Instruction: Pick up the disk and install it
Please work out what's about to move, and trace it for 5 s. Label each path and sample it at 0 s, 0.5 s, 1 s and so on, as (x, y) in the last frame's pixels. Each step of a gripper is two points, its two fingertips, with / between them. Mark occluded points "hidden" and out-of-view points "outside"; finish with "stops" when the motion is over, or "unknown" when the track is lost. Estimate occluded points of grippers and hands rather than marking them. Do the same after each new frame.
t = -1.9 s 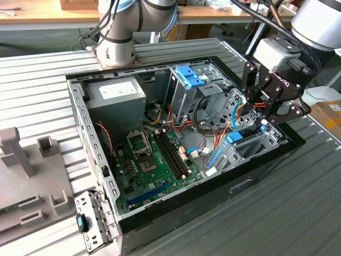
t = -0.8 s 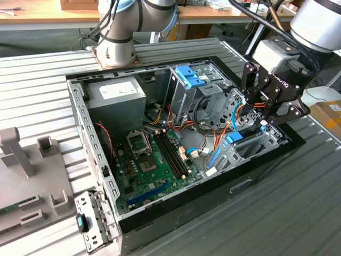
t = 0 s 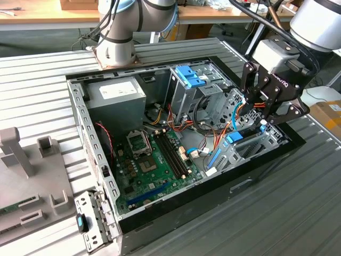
gripper: (244, 113)/(255, 125) (245, 112)/(256, 124) (245, 112)/(256, 124) (245, 111)/(256, 123) (245, 111)/(256, 123) (245, 111)/(256, 122) (244, 110)/(256, 122) (245, 110)/(256, 121) (246, 109)/(258, 120) (249, 108)/(262, 118) (251, 107)/(264, 117)

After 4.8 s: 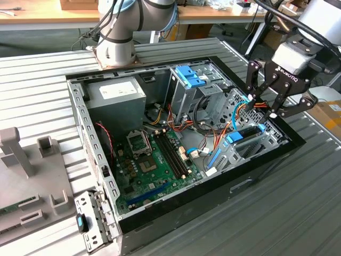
gripper: (250, 108)/(263, 118) (252, 107)/(266, 116) (252, 108)/(267, 116) (252, 108)/(267, 116) (253, 109)/(267, 115) (252, 107)/(267, 113) (252, 107)/(267, 113) (252, 107)/(267, 112) (254, 105)/(268, 110) stops

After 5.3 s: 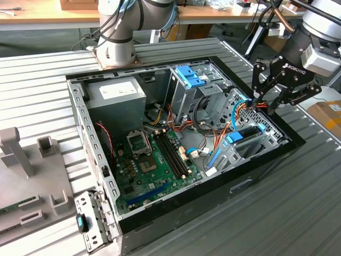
gripper: (254, 103)/(268, 108) (253, 101)/(267, 107) (252, 100)/(266, 105) (251, 98)/(265, 103) (255, 96)/(269, 101) (258, 96)/(272, 100) (259, 96)/(272, 100) (260, 97)/(274, 100) (262, 98)/(276, 102) (262, 98)/(275, 102) (263, 101)/(276, 105)

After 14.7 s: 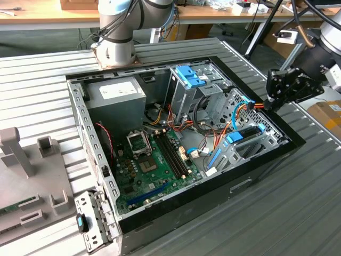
gripper: (266, 104)/(273, 105) (267, 101)/(273, 102) (267, 99)/(274, 100) (268, 96)/(274, 97) (269, 97)/(276, 98) (270, 100)/(277, 101) (270, 101)/(277, 102) (268, 105)/(274, 106) (267, 106)/(274, 107) (268, 106)/(275, 106) (272, 103)/(280, 103)

